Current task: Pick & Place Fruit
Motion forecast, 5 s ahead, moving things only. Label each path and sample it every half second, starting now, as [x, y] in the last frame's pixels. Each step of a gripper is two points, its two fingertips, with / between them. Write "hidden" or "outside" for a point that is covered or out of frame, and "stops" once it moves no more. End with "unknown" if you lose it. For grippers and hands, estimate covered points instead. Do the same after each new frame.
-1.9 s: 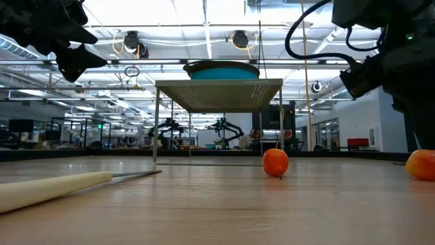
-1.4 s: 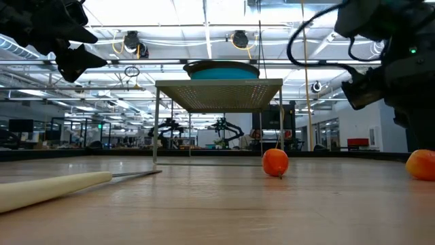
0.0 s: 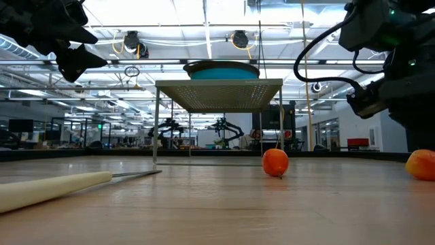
red-yellow pear: hidden hidden [285, 12] [265, 1] hidden [250, 17] [253, 32] [244, 45] [234, 60] hidden hidden
robot's left gripper: [107, 64]/[97, 43] [106, 63]/[94, 41] [103, 61]/[90, 39] [104, 62]/[90, 39] [111, 67]/[103, 48] [111, 67]/[104, 48] [111, 67]/[104, 48] [112, 69]/[108, 51] stops
robot's right gripper: [434, 170]/outside [356, 107]/[366, 121] [277, 5]/[280, 26] outside/[259, 7] outside [243, 14]/[245, 20] [249, 31]/[252, 34] [238, 48]/[241, 50] [227, 61]/[230, 64] [229, 64]/[232, 67] [228, 64]/[232, 67]

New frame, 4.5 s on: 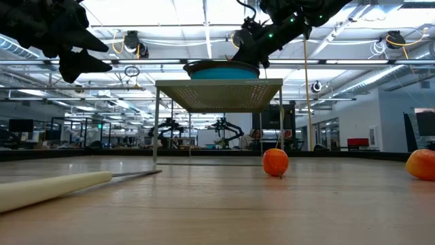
robot's right gripper: [229, 64]/[232, 67] [228, 64]/[232, 67] [227, 63]/[232, 67] [231, 45]/[233, 48] [238, 18]/[238, 18] outside outside [358, 19]/[358, 19] [392, 51]/[390, 55] [395, 45]/[394, 70] outside

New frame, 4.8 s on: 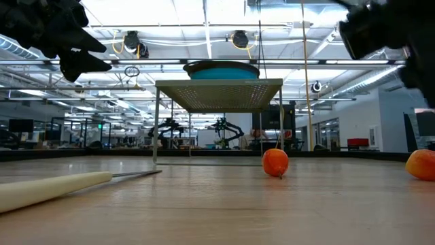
orange-yellow fruit: [423, 165] [423, 165] [423, 165] [423, 165] [423, 165] [423, 165] [423, 165] [423, 165] [423, 165] [423, 165] [418, 155]
robot's right gripper: [421, 70]/[429, 103] outside [432, 107]/outside [422, 122]/outside outside outside [423, 172]/[430, 173] [419, 172]/[426, 172] [398, 169]/[409, 169] [405, 171]/[414, 169] [409, 171]/[413, 170]

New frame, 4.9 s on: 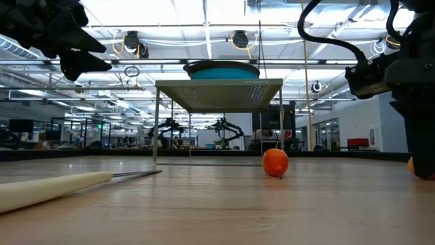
orange-yellow fruit: [425, 165] [389, 117] [312, 36] hidden [271, 0] hidden [255, 5] [248, 24] [239, 52] hidden hidden
robot's left gripper: [112, 68]/[106, 51] [112, 68]/[106, 52] [113, 68]/[106, 51] [114, 69]/[111, 53] [115, 69]/[112, 53] [114, 70]/[112, 53] [115, 70]/[113, 54] [115, 72]/[116, 57] stops
robot's right gripper: [409, 171]/[413, 170] [374, 125]/[379, 130] [289, 25]/[292, 38] outside outside outside outside [243, 23]/[245, 24] [231, 52]/[233, 53] [228, 55]/[230, 57] [229, 60]/[232, 64]

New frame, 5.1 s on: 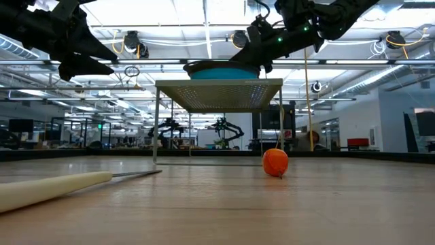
robot's right gripper: [229, 60]/[232, 64] [229, 60]/[232, 64] [227, 52]/[231, 58] [241, 25]/[241, 26] outside outside [280, 7]/[280, 7] [285, 51]/[285, 51] [281, 112]/[280, 112] [281, 120]/[267, 117] [281, 122]/[255, 117]

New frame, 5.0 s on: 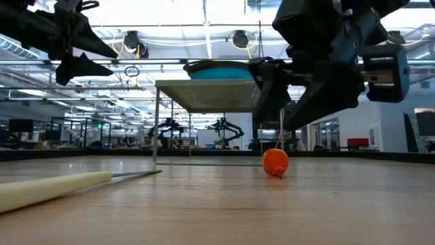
red-orange fruit with stem: [275, 163] [275, 163] [273, 163] [271, 162] [275, 163] [265, 139] [245, 67] [227, 0] hidden hidden hidden
robot's right gripper: [281, 122]/[255, 117] [281, 132]/[253, 124] [275, 157]/[249, 146] [280, 159]/[254, 150] [278, 160]/[260, 154] [271, 147]/[256, 142] [250, 60]/[242, 63] outside outside outside outside

